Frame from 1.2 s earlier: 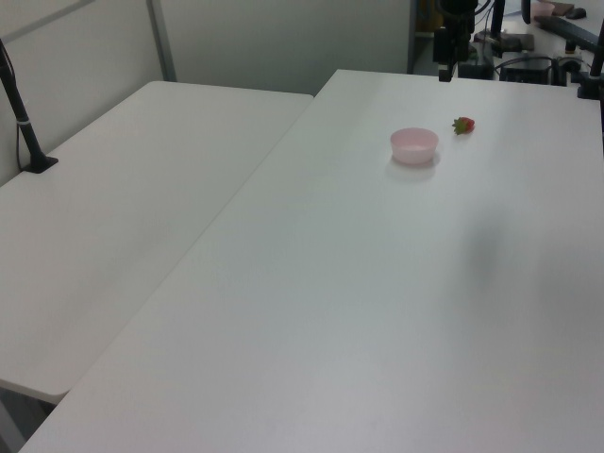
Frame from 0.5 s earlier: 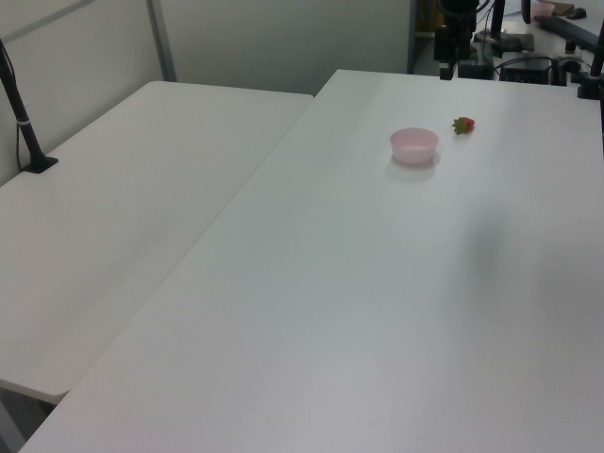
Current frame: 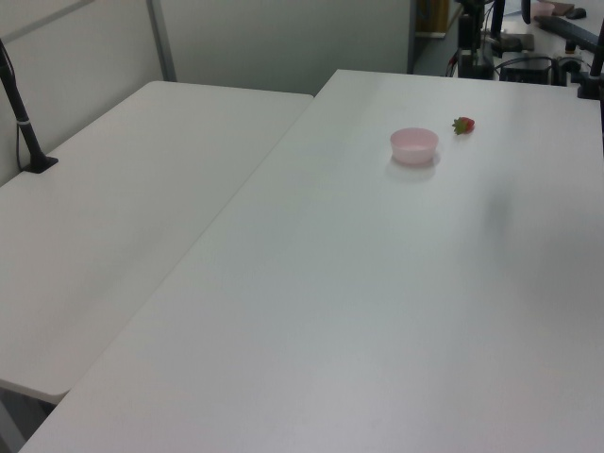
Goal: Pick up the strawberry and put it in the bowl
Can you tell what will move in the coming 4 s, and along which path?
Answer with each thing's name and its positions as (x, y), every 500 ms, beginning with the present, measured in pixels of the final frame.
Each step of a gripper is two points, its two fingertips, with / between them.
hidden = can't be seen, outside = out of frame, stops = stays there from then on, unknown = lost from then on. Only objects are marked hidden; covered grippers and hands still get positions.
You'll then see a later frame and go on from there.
red strawberry: (464, 126) (464, 126) (464, 126) (464, 126) (463, 123) (461, 114) (452, 107) (422, 117) (412, 147)
gripper: (474, 49)/(466, 66) (471, 64)/(478, 78) (454, 87)/(467, 103) (449, 108)/(469, 124) (453, 119)/(467, 128) (457, 118)/(466, 124) (448, 97)/(457, 104) (414, 108)/(422, 117) (406, 104)/(410, 124)

